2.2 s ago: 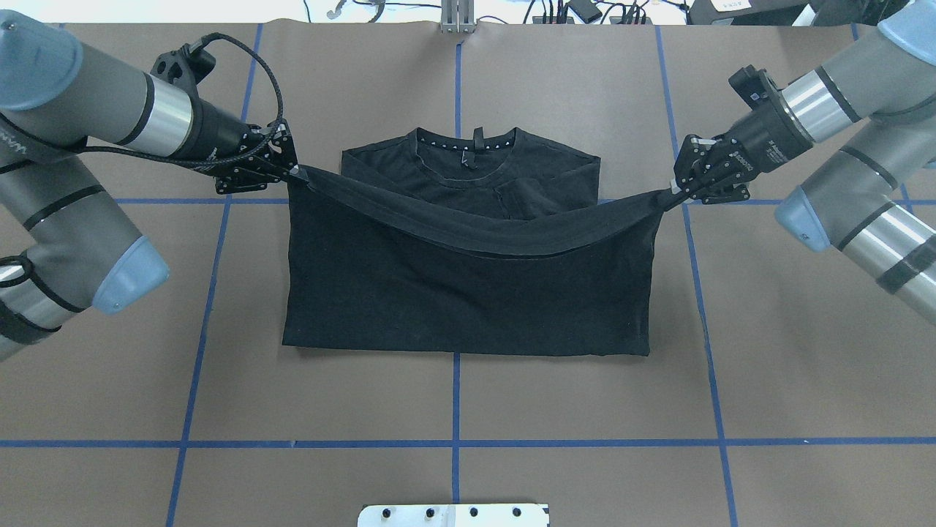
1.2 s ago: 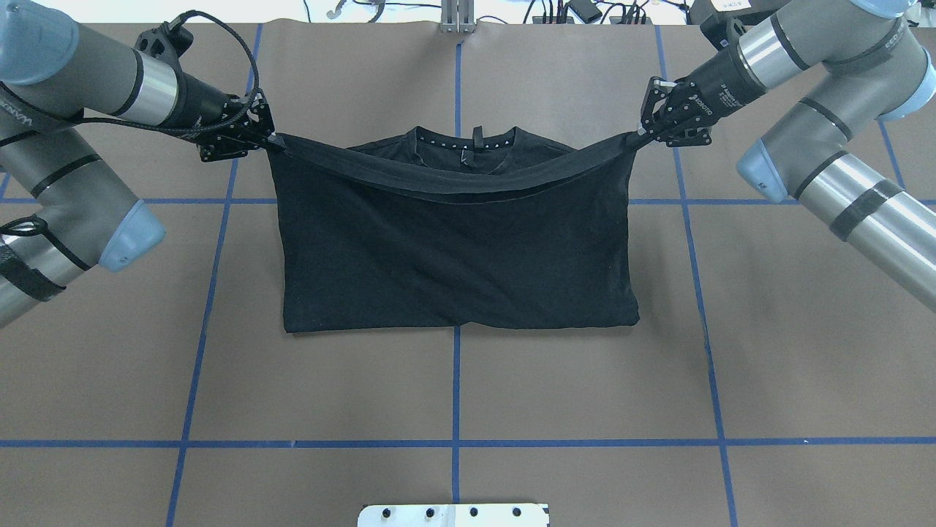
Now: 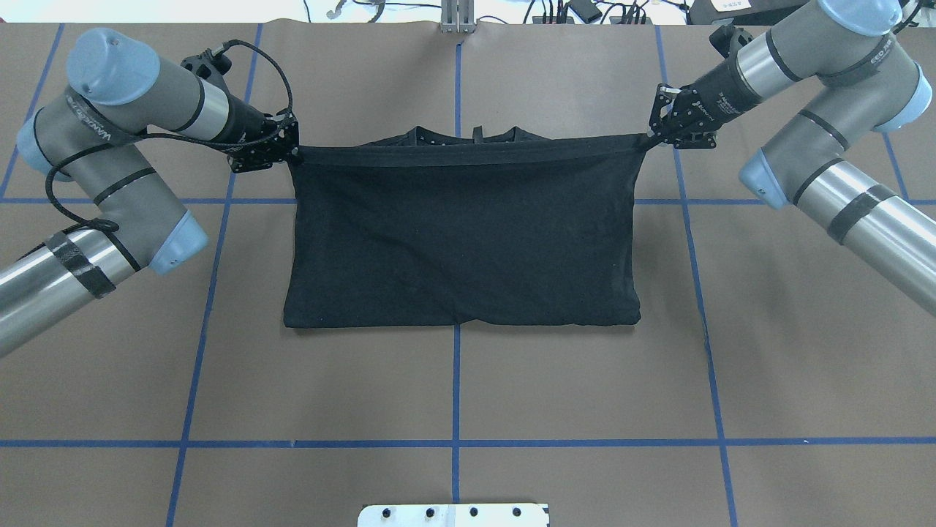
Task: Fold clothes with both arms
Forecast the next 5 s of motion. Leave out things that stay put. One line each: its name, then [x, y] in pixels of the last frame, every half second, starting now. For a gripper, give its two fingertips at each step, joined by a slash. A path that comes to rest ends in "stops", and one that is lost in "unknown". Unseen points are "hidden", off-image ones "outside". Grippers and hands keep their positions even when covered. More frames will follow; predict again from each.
robot's left gripper: [299, 161]/[300, 160] [304, 157]/[305, 156] [313, 146]/[314, 145] [308, 135]/[309, 134] [305, 133]/[307, 132] [303, 137]/[304, 136] [304, 137]/[305, 136] [308, 136]/[310, 134] [299, 139]/[318, 124] [282, 140]/[321, 107] [279, 129]/[319, 95]
robot's right gripper: [639, 147]/[640, 147] [634, 138]/[635, 139] [627, 130]/[628, 131] [631, 121]/[632, 122] [637, 116]/[638, 117] [641, 120]/[641, 121] [641, 121]/[642, 122] [635, 120]/[636, 121] [627, 113]/[643, 128] [622, 100]/[658, 134] [614, 143]/[651, 178]

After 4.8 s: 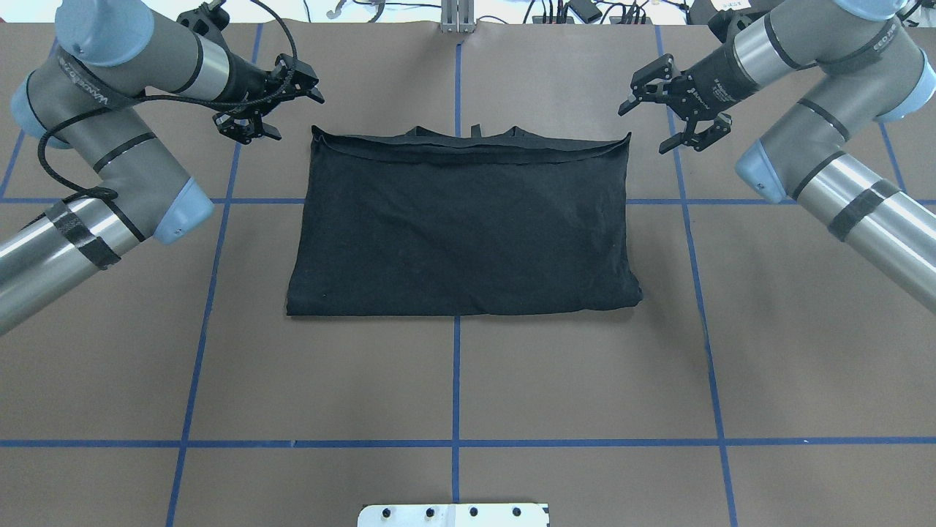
black t-shirt: [465, 224] [465, 224] [465, 224] [465, 224] [465, 224] [470, 235] [477, 277] [476, 310] [475, 332] stops
robot's left gripper: [280, 134]/[320, 101] [281, 121]/[321, 86] [283, 113]/[326, 75] [283, 112]/[327, 74] [282, 114]/[326, 76] [278, 115]/[322, 76] [270, 121]/[313, 84] [262, 128]/[305, 91] [263, 132]/[306, 96] [258, 160]/[301, 125] [274, 228]/[318, 201]
robot's right gripper: [620, 115]/[658, 149] [606, 178]/[644, 214] [620, 241]/[659, 276] [614, 274]/[653, 306] [615, 284]/[640, 304] [627, 305]/[629, 306] [607, 396]/[609, 397] [545, 484]/[547, 485] [528, 490]/[557, 499] [536, 393]/[588, 417] [567, 301]/[615, 333]

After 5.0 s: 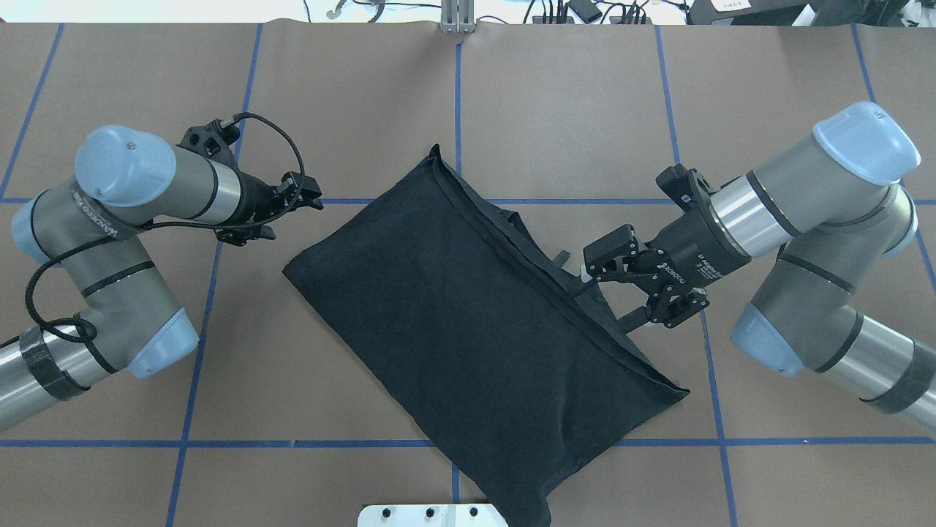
black t-shirt: [475, 334] [475, 334] [475, 334] [475, 334] [476, 334] [477, 334] [469, 323] [460, 308] [456, 282] [453, 268] [451, 262]
robot's left gripper: [274, 231]/[318, 204] [267, 253]/[311, 228] [276, 274]/[320, 250] [281, 280]/[321, 259] [294, 277]/[315, 266] [305, 270]/[306, 269] [297, 251]/[298, 251] [314, 195]/[315, 194] [349, 142]/[350, 141] [365, 111]/[366, 110] [380, 102]/[381, 102]
robot's right gripper: [569, 297]/[616, 329] [575, 277]/[621, 311] [576, 271]/[621, 305] [578, 267]/[623, 302] [579, 267]/[624, 302] [582, 268]/[627, 303] [583, 262]/[627, 297] [586, 243]/[629, 279] [597, 223]/[638, 261] [603, 218]/[644, 257] [604, 217]/[644, 255]

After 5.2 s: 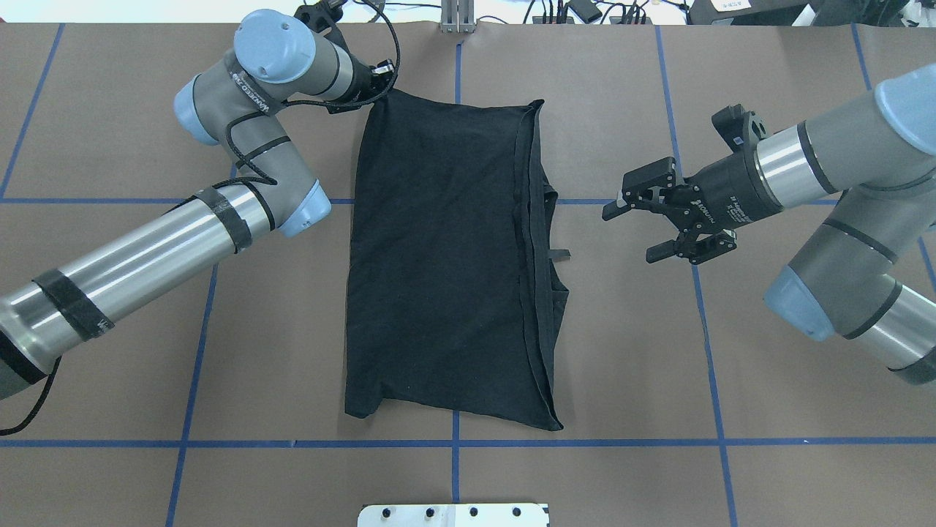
robot's left gripper: [381, 99]/[383, 98] [372, 82]/[409, 62] [329, 92]/[373, 68] [276, 110]/[325, 91] [246, 127]/[295, 111] [231, 137]/[280, 122] stops
robot's right gripper: [604, 217]/[644, 255] [599, 223]/[640, 257] [586, 237]/[627, 258] [577, 243]/[622, 254] [563, 295]/[617, 292] [552, 354]/[606, 337] [526, 375]/[580, 353] [524, 381]/[577, 359] [523, 381]/[575, 359] [533, 372]/[585, 351] [553, 367]/[605, 347]

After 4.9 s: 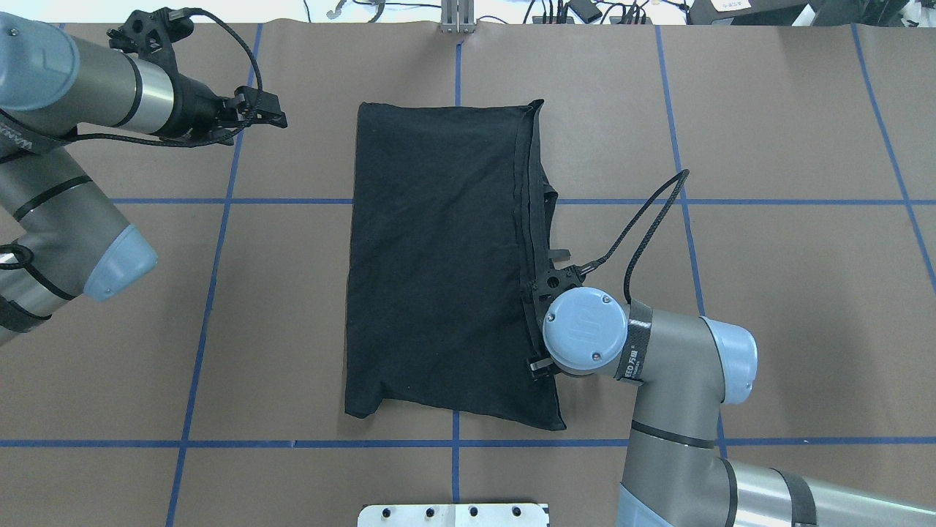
black t-shirt: [452, 262] [458, 263] [458, 263] [458, 263] [458, 263] [458, 263] [458, 263] [458, 263] [467, 263] stops
robot's right gripper: [549, 368]/[601, 348] [577, 361]/[628, 341] [588, 343]/[641, 324] [561, 314]/[615, 297] [519, 295]/[571, 278] [523, 291]/[573, 274] [534, 299]/[584, 282] [549, 298]/[599, 281] [581, 289]/[631, 271] [591, 289]/[641, 271] [572, 268]/[624, 250]

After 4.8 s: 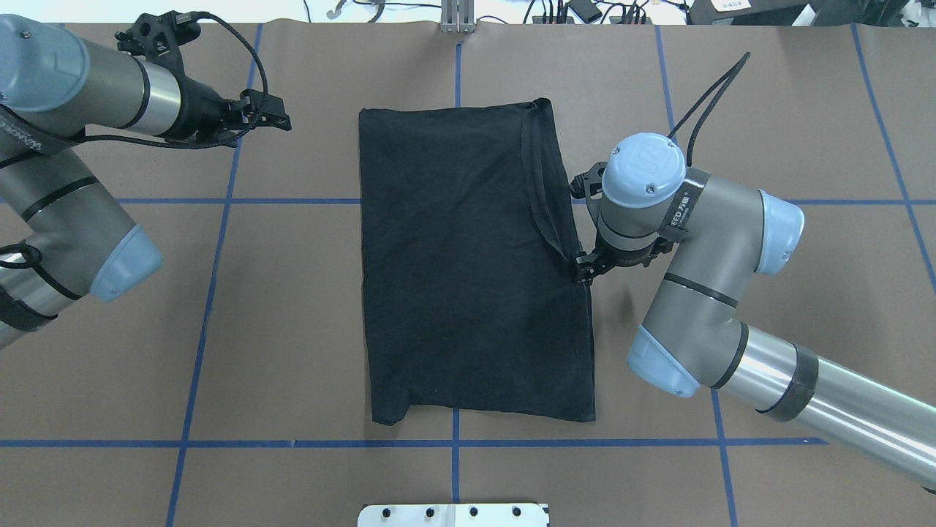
robot's left gripper: [238, 140]/[287, 125] [236, 141]/[286, 126] [234, 143]/[284, 128] [234, 144]/[284, 129] [234, 144]/[284, 129] [236, 143]/[286, 128] [240, 141]/[290, 126] [242, 139]/[292, 124] [245, 133]/[294, 118] [248, 124]/[298, 109] [251, 119]/[301, 104]
robot's right gripper: [588, 281]/[639, 263] [551, 259]/[603, 240] [533, 244]/[581, 222] [538, 240]/[585, 218] [542, 230]/[588, 207] [557, 222]/[602, 199] [582, 219]/[627, 196] [587, 200]/[634, 178] [567, 190]/[614, 170] [554, 184]/[600, 165] [561, 188]/[605, 169]

